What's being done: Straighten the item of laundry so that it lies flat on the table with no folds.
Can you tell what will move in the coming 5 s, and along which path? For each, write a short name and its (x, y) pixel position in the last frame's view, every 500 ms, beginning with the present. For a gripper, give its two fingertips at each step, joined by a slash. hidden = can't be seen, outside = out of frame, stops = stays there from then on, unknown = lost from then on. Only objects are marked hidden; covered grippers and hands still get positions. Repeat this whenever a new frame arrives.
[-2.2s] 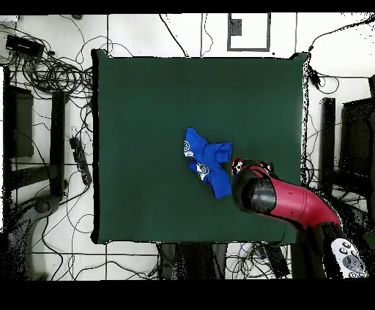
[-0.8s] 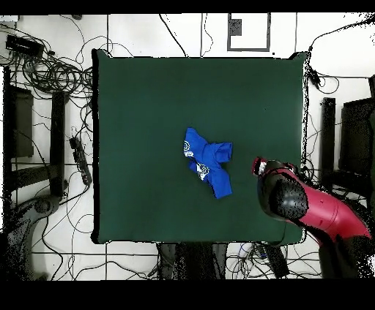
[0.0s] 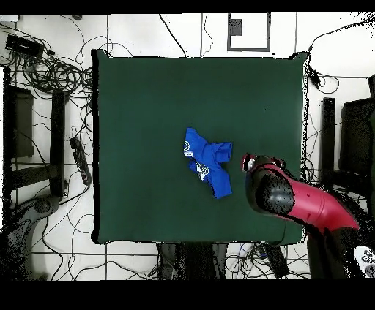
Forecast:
gripper: (252, 152)/(264, 154) (241, 150)/(253, 151) (219, 143)/(231, 143) (201, 136)/(213, 135) (213, 137)/(225, 137) (228, 145)/(240, 145) (219, 152)/(230, 153) (216, 157)/(227, 158) (228, 155)/(228, 155) (230, 154)/(230, 154) (229, 152)/(229, 152)

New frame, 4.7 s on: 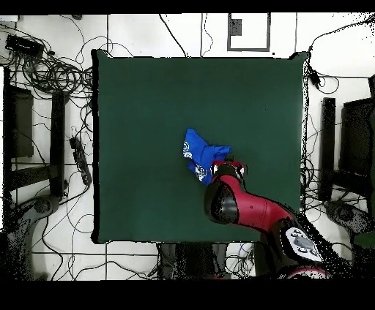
gripper: (229, 154)/(229, 154) (225, 152)/(234, 152) (224, 152)/(236, 154) (229, 152)/(241, 153) (255, 161)/(267, 163) (255, 163)/(267, 165) (245, 159)/(257, 161) (234, 159)/(245, 160) (224, 161)/(235, 162) (215, 162)/(227, 163) (214, 162)/(225, 163)

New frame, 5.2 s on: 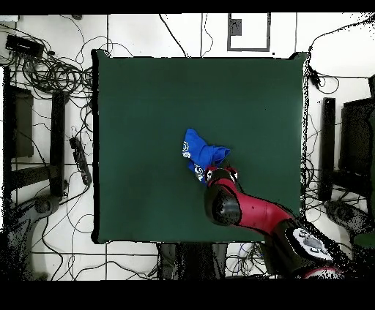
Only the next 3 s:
blue T-shirt with white print: (207, 163) (206, 163) (206, 162) (206, 161) (209, 159) (231, 159) (234, 161)
gripper: (213, 161)/(224, 162) (207, 160)/(218, 161) (207, 159)/(213, 159) (210, 158)/(210, 158) (219, 159)/(219, 159) (232, 168)/(232, 168) (247, 171)/(247, 171)

